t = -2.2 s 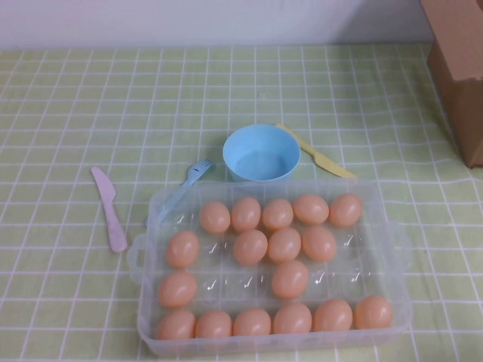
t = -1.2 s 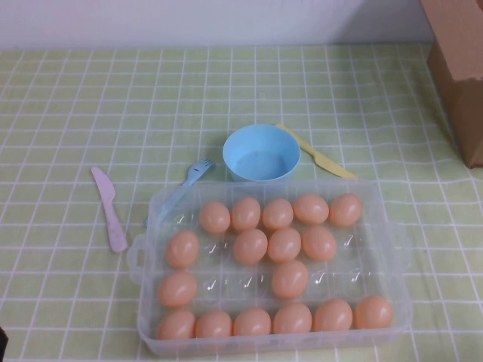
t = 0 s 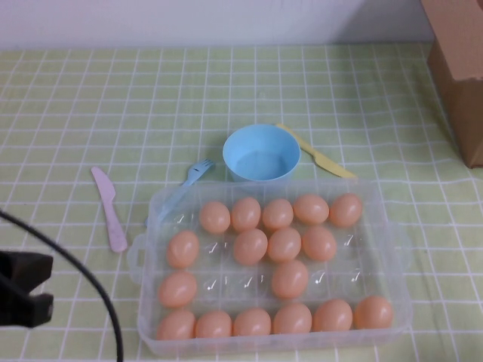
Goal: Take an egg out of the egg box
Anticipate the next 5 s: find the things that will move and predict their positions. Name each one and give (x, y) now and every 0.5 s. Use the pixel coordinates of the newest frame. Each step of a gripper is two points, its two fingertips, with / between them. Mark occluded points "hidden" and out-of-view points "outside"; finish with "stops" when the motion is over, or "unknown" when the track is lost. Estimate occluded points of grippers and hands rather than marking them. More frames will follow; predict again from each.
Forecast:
robot's left gripper: (46, 268)/(46, 268) (157, 224)/(157, 224) (186, 258)/(207, 282) (173, 307)/(195, 333) (175, 309)/(200, 332) (192, 301)/(215, 325) (195, 307)/(216, 332) (205, 310)/(227, 334) (204, 320)/(226, 343) (205, 321)/(223, 340) (206, 210)/(226, 231)

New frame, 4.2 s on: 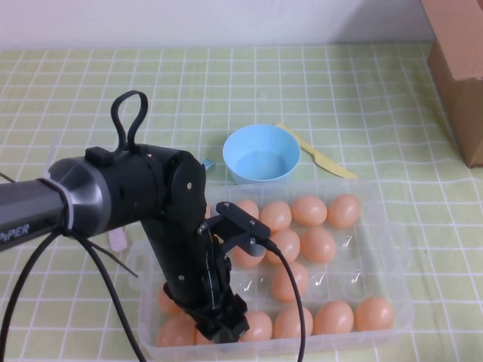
brown egg: (214, 331) hidden hidden hidden (261, 151) (264, 156) (268, 155) (274, 152) stops
robot's left gripper: (205, 321)/(225, 342) (202, 289)/(220, 309) (229, 153)/(249, 173) (254, 136)/(272, 150) (249, 130)/(279, 153) (252, 119)/(255, 122) (166, 134)/(167, 134) (140, 176)/(140, 177) (74, 212)/(75, 212) outside outside

